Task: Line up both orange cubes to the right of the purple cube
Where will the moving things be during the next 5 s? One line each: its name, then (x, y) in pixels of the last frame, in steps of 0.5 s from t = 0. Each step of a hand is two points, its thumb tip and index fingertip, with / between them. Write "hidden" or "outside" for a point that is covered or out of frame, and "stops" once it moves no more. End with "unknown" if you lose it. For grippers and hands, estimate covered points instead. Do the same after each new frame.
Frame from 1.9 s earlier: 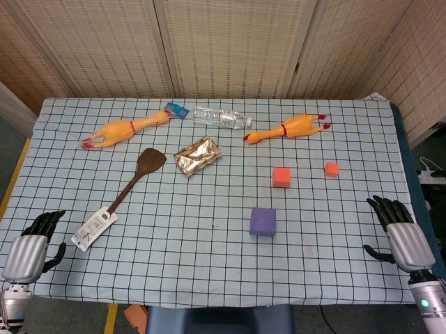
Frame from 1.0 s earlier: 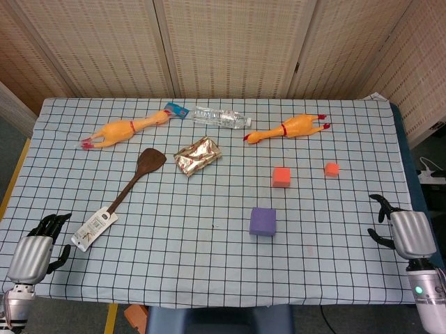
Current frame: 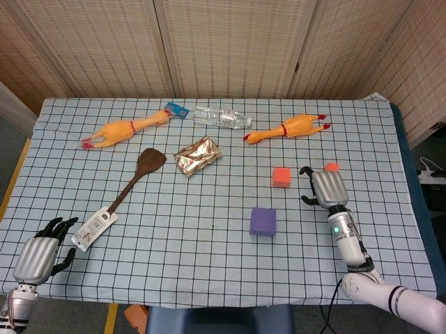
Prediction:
larger orange cube: (281, 177) (281, 177) (281, 177) (281, 178) (284, 178) (294, 199) (285, 212) (280, 217) (279, 221) stops
left robot hand: (74, 248)/(78, 219) (76, 250)/(82, 221) (77, 251)/(83, 222) (78, 251)/(84, 223) (79, 252)/(86, 225) (80, 254)/(88, 226) stops
right robot hand: (302, 197)/(300, 173) (288, 193)/(289, 167) (285, 190)/(285, 166) (283, 188)/(284, 167) (285, 187)/(287, 169) (294, 208)/(296, 190) (286, 221)/(286, 202) (281, 226)/(281, 208) (279, 230)/(280, 212) (278, 233)/(279, 214) (277, 233)/(278, 214)

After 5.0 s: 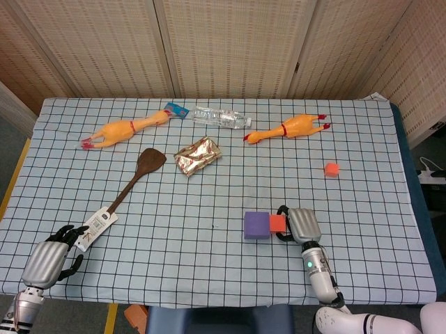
smaller orange cube: (332, 170) (332, 170) (332, 170) hidden (332, 170) (332, 170) (332, 170) (330, 174) (324, 179) (308, 186) (303, 203)
right robot hand: (277, 233)/(278, 214) (289, 230)/(289, 195) (304, 205)/(306, 177) (313, 190)/(317, 164) (323, 179)/(329, 157) (329, 178)/(335, 160) (327, 179)/(333, 163) (326, 181)/(331, 167) (320, 185)/(324, 172) (304, 192)/(308, 179) (299, 209)/(302, 196)

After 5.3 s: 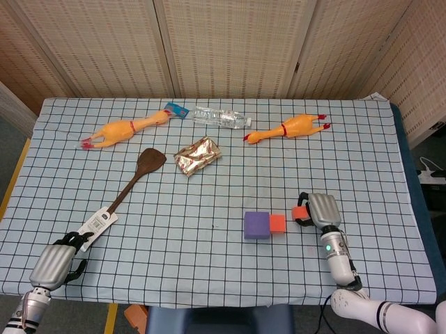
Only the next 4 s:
smaller orange cube: (300, 213) (292, 221) (290, 221) (290, 221) (291, 221) (291, 221) (290, 221) (289, 222) (286, 223)
right robot hand: (296, 219)/(299, 205) (288, 227)/(290, 213) (286, 228)/(288, 214) (286, 228)/(289, 214) (289, 230)/(288, 200) (298, 228)/(298, 213) (301, 222)/(297, 218) (300, 224)/(295, 221) (297, 226)/(293, 222)

